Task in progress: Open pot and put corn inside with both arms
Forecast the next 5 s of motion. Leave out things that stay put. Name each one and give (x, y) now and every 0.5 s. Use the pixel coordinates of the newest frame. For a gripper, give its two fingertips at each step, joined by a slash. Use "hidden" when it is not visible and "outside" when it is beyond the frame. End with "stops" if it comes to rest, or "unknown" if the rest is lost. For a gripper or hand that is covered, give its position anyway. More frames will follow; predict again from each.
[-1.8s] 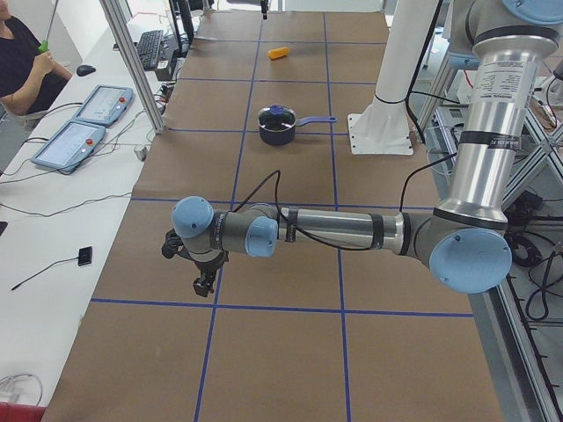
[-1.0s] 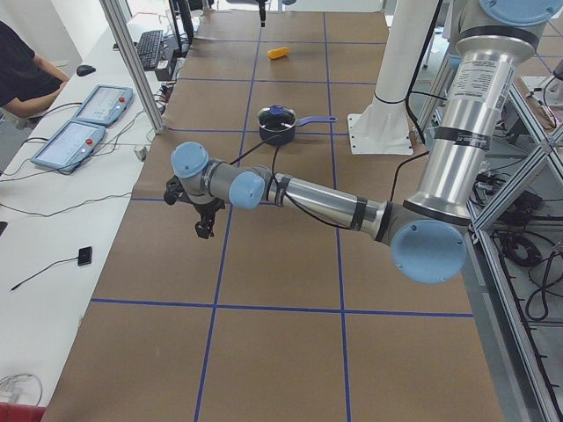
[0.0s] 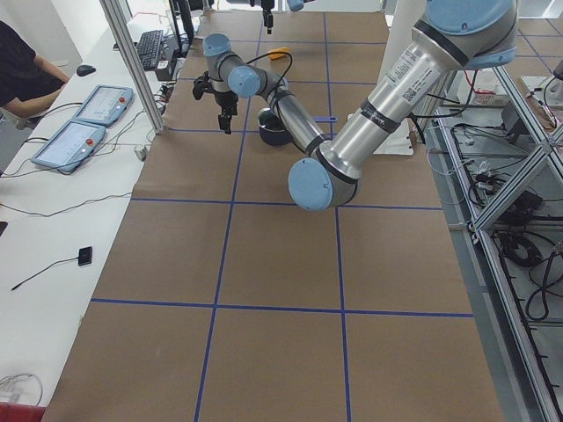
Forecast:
yellow corn cob: (278, 53) hidden hidden hidden hidden hidden hidden hidden (265, 45) (261, 42) (257, 38)
robot's left gripper: (228, 134)/(234, 117) (249, 109)/(254, 95) (259, 105)/(264, 92) (261, 105)/(266, 92) (262, 106)/(266, 92) (262, 106)/(267, 93) (262, 106)/(267, 93) (264, 107)/(269, 93) (277, 113)/(283, 100) (276, 117)/(282, 104) (276, 119)/(282, 106)
robot's right gripper: (269, 34)/(266, 27) (275, 41)/(271, 34) (280, 49)/(275, 42) (281, 54)/(276, 47) (283, 56)/(277, 50) (283, 56)/(278, 51) (281, 55)/(278, 52) (276, 52)/(273, 50) (269, 47)/(266, 44) (263, 43)/(260, 40) (262, 42)/(259, 39)

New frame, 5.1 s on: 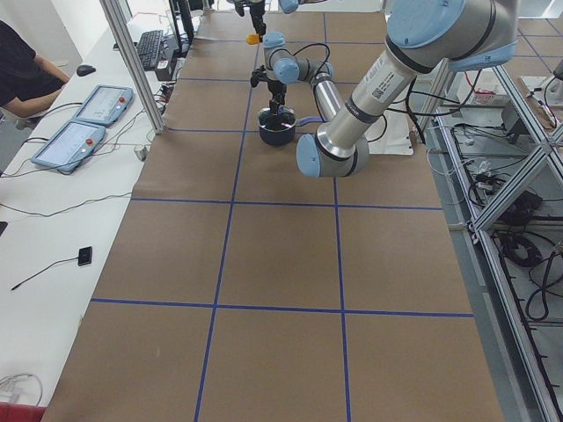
glass lid with blue knob: (276, 115) (276, 115) (276, 113) (270, 120) (257, 138) (245, 155) (242, 169) (241, 181) (242, 194) (243, 208) (246, 218)
yellow corn cob: (257, 38) (257, 38) (257, 38) (262, 49) (271, 68) (280, 87) hidden hidden hidden hidden (278, 127)
robot's left gripper: (276, 119)/(282, 106) (276, 120)/(282, 109) (277, 117)/(281, 109) (272, 113)/(276, 105) (258, 125)/(264, 116) (243, 154)/(251, 145) (235, 174)/(245, 164) (235, 180)/(245, 170) (237, 198)/(246, 188) (238, 213)/(247, 202) (242, 223)/(251, 211)
robot's right gripper: (262, 42)/(259, 39) (262, 42)/(259, 39) (262, 42)/(260, 39) (265, 48)/(263, 45) (271, 69)/(270, 66) (279, 91)/(277, 87) (284, 109)/(282, 105) (287, 113)/(284, 109) (285, 114)/(279, 104) (272, 102)/(268, 93) (268, 99)/(264, 89)

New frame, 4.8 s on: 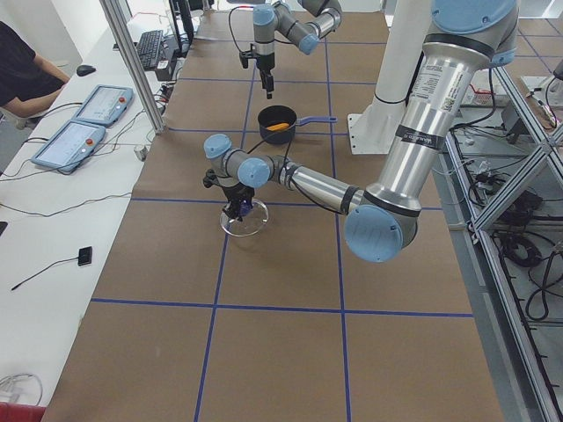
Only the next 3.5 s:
robot's left gripper: (241, 220)/(250, 209) (243, 225)/(252, 212) (243, 221)/(255, 205) (223, 215)/(236, 196) (197, 219)/(212, 197) (194, 230)/(211, 208) (207, 267)/(224, 243) (219, 292)/(235, 265)
robot's right gripper: (269, 99)/(265, 90) (269, 98)/(264, 89) (267, 97)/(263, 88) (257, 87)/(254, 77) (239, 60)/(240, 50) (243, 34)/(242, 23) (250, 17)/(249, 7) (267, 13)/(266, 4)

